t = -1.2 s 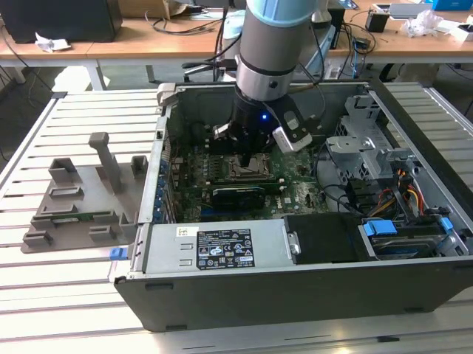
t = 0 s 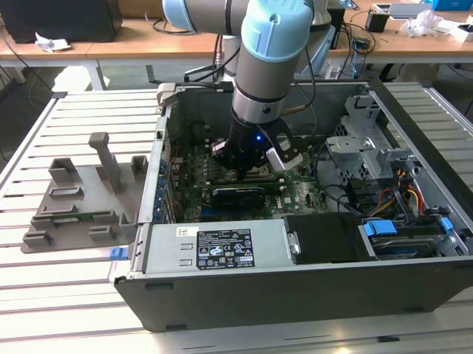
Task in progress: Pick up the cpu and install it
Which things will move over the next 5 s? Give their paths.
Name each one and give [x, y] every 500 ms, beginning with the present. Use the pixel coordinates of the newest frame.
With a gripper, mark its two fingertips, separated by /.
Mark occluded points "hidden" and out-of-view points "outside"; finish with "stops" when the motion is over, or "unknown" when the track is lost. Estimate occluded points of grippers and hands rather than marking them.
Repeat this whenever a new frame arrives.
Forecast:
metal CPU socket retention bracket: [231, 164] [231, 164] [231, 164] [231, 164] [231, 163] [231, 163] [231, 163] [232, 162] [234, 161] [239, 162] [248, 166]
gripper: [243, 178]/[243, 178] [234, 180]/[234, 180] [228, 181]/[228, 181] [228, 179]/[228, 179] [228, 179]/[228, 179] [228, 178]/[228, 178] [229, 177]/[228, 177] [231, 177]/[230, 177] [231, 168]/[230, 168] [238, 166]/[238, 166] [249, 165]/[248, 165]

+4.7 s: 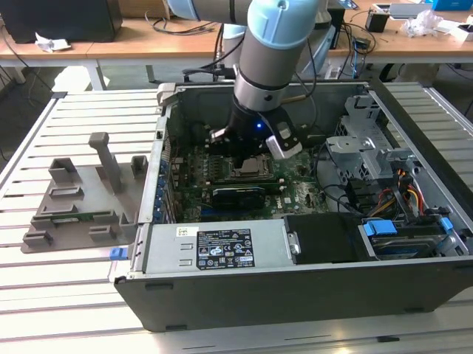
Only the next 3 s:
gripper: [241, 166]/[241, 166] [253, 164]/[253, 164] [256, 163]/[256, 163] [255, 161]/[255, 161] [256, 157]/[256, 157] [257, 143]/[257, 143] [257, 142]/[257, 142]

